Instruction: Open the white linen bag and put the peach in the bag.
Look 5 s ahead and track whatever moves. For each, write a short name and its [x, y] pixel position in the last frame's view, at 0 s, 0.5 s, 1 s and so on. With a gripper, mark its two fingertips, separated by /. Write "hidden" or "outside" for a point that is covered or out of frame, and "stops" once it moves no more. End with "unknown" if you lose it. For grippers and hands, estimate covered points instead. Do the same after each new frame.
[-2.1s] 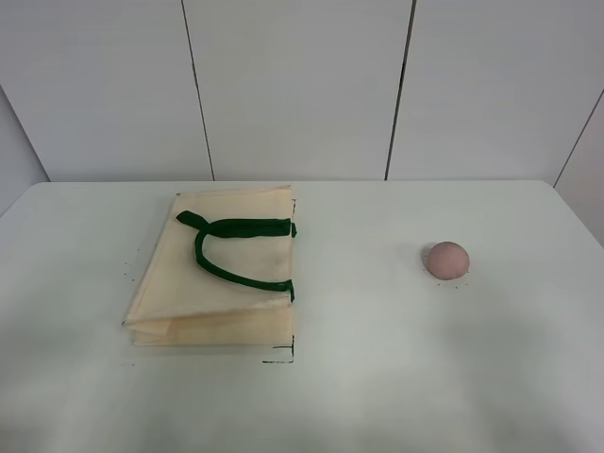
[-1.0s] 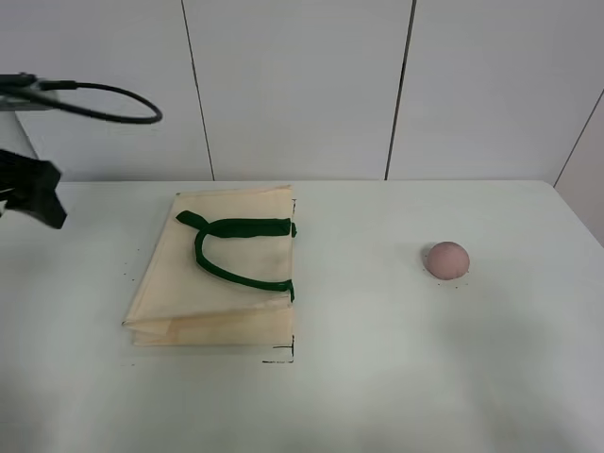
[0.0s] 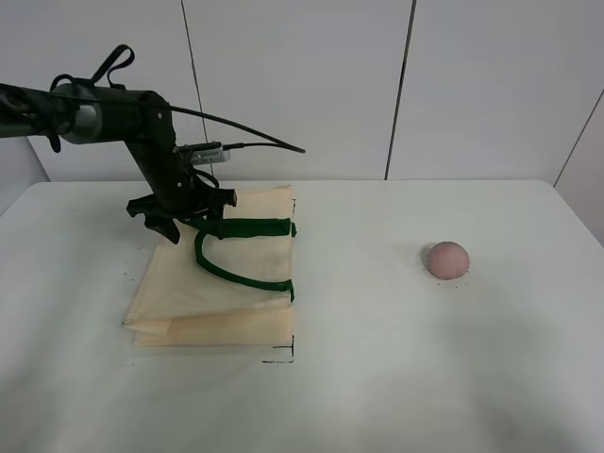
cream linen bag with green handles: [219, 269] [217, 270] [216, 270] [214, 264] [210, 253] [209, 247] [208, 244] [209, 244] [210, 244] stops
pink peach: [447, 260] [447, 260] [447, 260] [447, 260] [447, 260] [447, 260] [447, 260] [448, 260] [422, 222] [357, 127] [242, 193]
left black gripper: [176, 243]/[221, 239] [192, 255]/[214, 253] [200, 249]/[207, 249] [188, 178]/[195, 178] [171, 94]/[179, 95] [168, 78]/[175, 80] [164, 73]/[172, 75] [164, 73]/[172, 75] [163, 70]/[170, 72] [159, 64]/[167, 66] [159, 64]/[167, 66]
right black gripper: outside outside outside outside outside [549, 282]/[593, 292] [448, 235]/[508, 226] [426, 269]/[478, 262] [419, 228]/[432, 221] [356, 137]/[369, 128] [239, 198]/[251, 191]

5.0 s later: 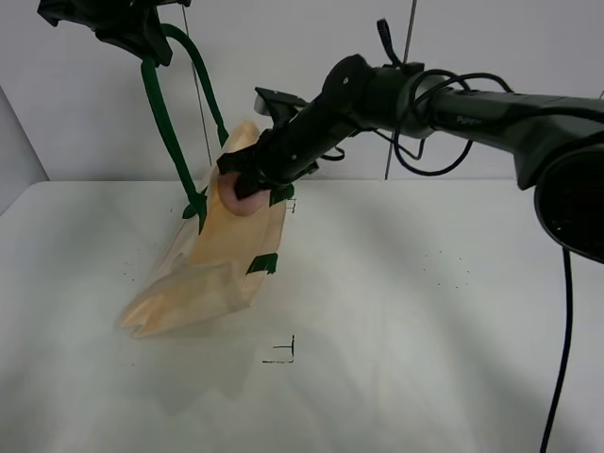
cream linen bag with green handles: [214, 242] [216, 242] [222, 245] [222, 245] [222, 245] [222, 245] [222, 245] [222, 245] [222, 245] [223, 248] [226, 252]
pink peach: [242, 193] [233, 216] [212, 246] [211, 245] [210, 245] [210, 245] [210, 245] [210, 245] [210, 245] [213, 247] [216, 249]
left black gripper: [159, 64]/[167, 66] [159, 64]/[167, 66] [159, 65]/[168, 67] [159, 64]/[167, 66] [159, 64]/[167, 66] [159, 64]/[167, 66] [159, 64]/[167, 66] [159, 64]/[167, 66] [159, 64]/[167, 66] [161, 72]/[170, 73] [165, 84]/[174, 86]
right black gripper: [239, 198]/[251, 191] [220, 211]/[270, 206] [273, 205]/[326, 193] [358, 183]/[412, 173] [432, 182]/[489, 179] [465, 215]/[525, 212] [569, 351]/[602, 351] outside outside outside outside

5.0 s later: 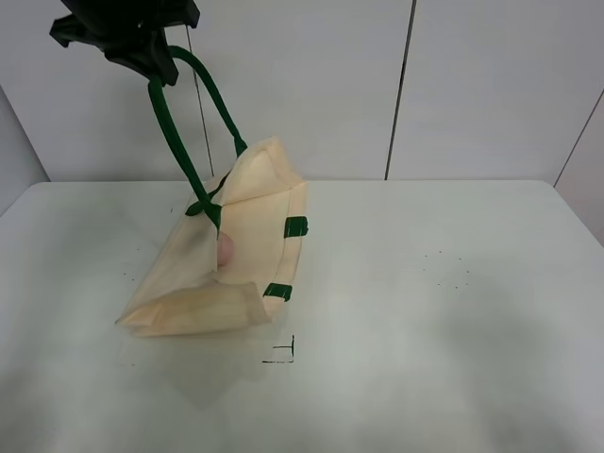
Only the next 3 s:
cream linen bag with green handles: [226, 252] [225, 269] stops
left black gripper: [165, 84]/[174, 86] [209, 181]/[215, 182] [181, 192]/[224, 193] [120, 191]/[166, 191] [59, 213]/[112, 208] [14, 297]/[47, 291] [0, 368]/[0, 361]

